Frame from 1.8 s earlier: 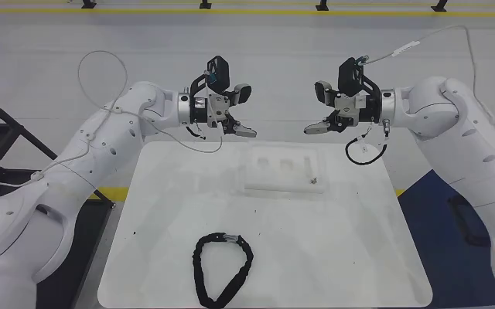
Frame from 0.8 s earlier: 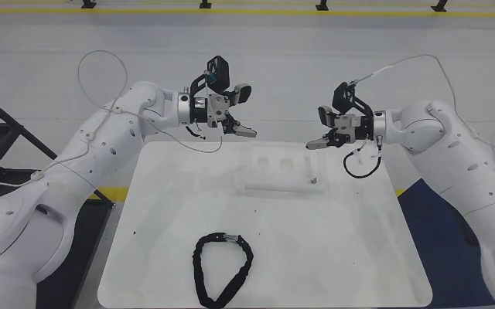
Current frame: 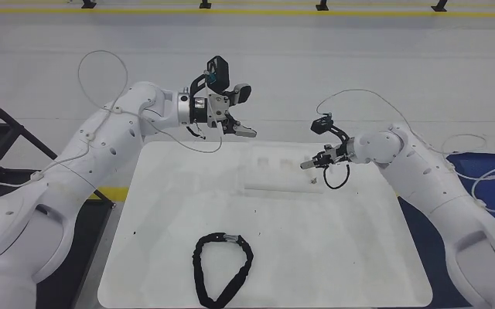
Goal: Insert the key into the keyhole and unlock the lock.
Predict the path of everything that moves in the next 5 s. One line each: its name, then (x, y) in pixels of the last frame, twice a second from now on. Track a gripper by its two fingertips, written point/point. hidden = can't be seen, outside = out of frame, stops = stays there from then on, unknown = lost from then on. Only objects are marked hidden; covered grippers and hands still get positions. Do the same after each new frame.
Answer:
small silver key: (313, 182) (313, 182) (313, 182) (313, 182) (313, 182) (311, 181) (308, 180) (306, 176) (304, 172) (306, 171) (311, 172)
robot's right gripper: (300, 167)/(323, 153) (296, 173)/(325, 171) (295, 175)/(325, 172) (291, 180)/(325, 180) (300, 183)/(318, 184) (304, 180)/(314, 181) (308, 184)/(310, 184) (311, 176)/(311, 176) (302, 170)/(302, 171) (306, 178)/(306, 177) (313, 173)/(313, 173)

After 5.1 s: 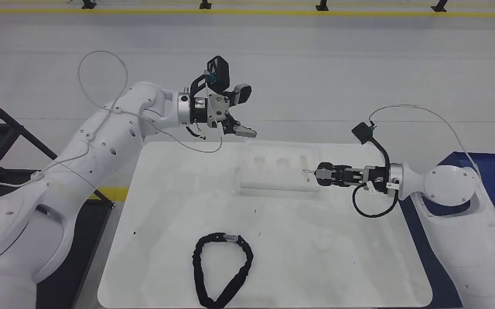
black chain lock: (222, 269) (222, 269) (222, 269) (222, 269) (222, 269) (222, 269) (222, 269) (222, 269) (223, 269) (229, 256) (242, 234)
robot's left gripper: (250, 91)/(256, 137) (251, 120)/(255, 164) (244, 162)/(241, 205) (246, 193)/(239, 237) (246, 193)/(239, 237) (237, 199)/(232, 242) (228, 214)/(218, 259) (231, 220)/(221, 262) (231, 241)/(231, 243) (238, 229)/(238, 230) (249, 202)/(249, 204)

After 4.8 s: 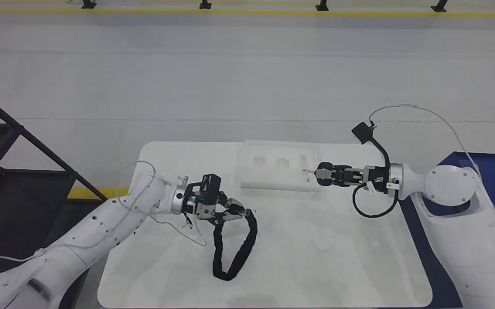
small silver key: (312, 172) (309, 179) (305, 186) (304, 194) (303, 199) (300, 200) stops
black chain lock: (234, 242) (255, 222) (271, 208) (270, 211) (271, 212) (275, 211) stops
robot's left gripper: (244, 212)/(244, 214) (261, 191)/(261, 193) (281, 188)/(281, 189) (281, 188)/(281, 190) (283, 191)/(283, 193) (285, 194)/(285, 196) (286, 197)/(285, 199) (285, 196)/(285, 198) (286, 198)/(285, 199) (288, 198)/(288, 200) (290, 199)/(290, 201)
robot's right gripper: (313, 173)/(313, 173) (307, 189)/(308, 189) (306, 185)/(307, 185) (306, 188)/(307, 188) (301, 202)/(302, 202) (300, 201)/(300, 201) (298, 200)/(299, 200) stops

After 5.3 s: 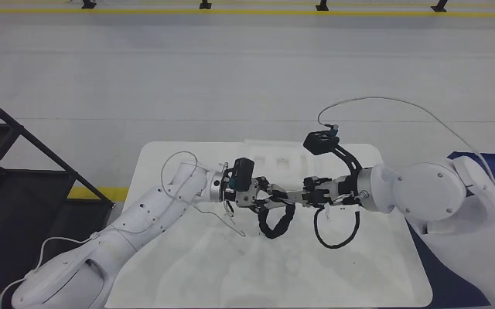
small silver key: (296, 198) (296, 199) (286, 188) (287, 189) (289, 190) (290, 190) (290, 191) (291, 193) (290, 196) (281, 200) (271, 212)
black chain lock: (277, 215) (272, 216) (260, 208) (260, 207) (261, 207) (262, 209) (264, 211) (266, 212) (272, 215) (265, 216) (259, 218)
robot's left gripper: (289, 199)/(289, 201) (283, 199)/(283, 201) (273, 189)/(273, 190) (273, 187)/(273, 189) (276, 190)/(276, 192) (277, 191)/(277, 193) (277, 192)/(277, 194) (279, 195)/(278, 196) (278, 196)/(278, 197) (268, 198)/(267, 200) (257, 210)/(257, 212)
robot's right gripper: (285, 197)/(304, 190) (294, 228)/(316, 183) (297, 232)/(315, 185) (304, 222)/(312, 166) (299, 213)/(300, 166) (295, 196)/(295, 184) (291, 197)/(292, 187) (290, 192)/(290, 192) (289, 198)/(290, 195) (292, 224)/(305, 171) (294, 226)/(308, 172)

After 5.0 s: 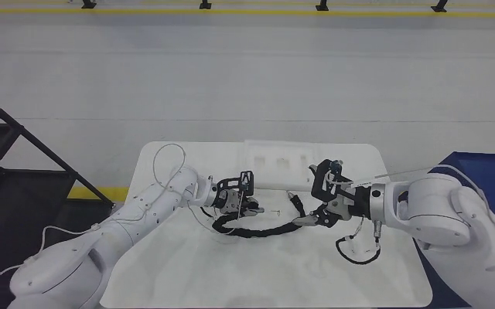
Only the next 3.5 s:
small silver key: (271, 212) (270, 220) stops
robot's left gripper: (257, 210)/(257, 212) (261, 201)/(261, 225) (250, 142)/(252, 184) (241, 109)/(245, 153) (235, 96)/(241, 140) stops
robot's right gripper: (294, 226)/(308, 172) (292, 226)/(305, 174) (297, 200)/(303, 152) (303, 167)/(307, 122) (305, 153)/(310, 109) stops

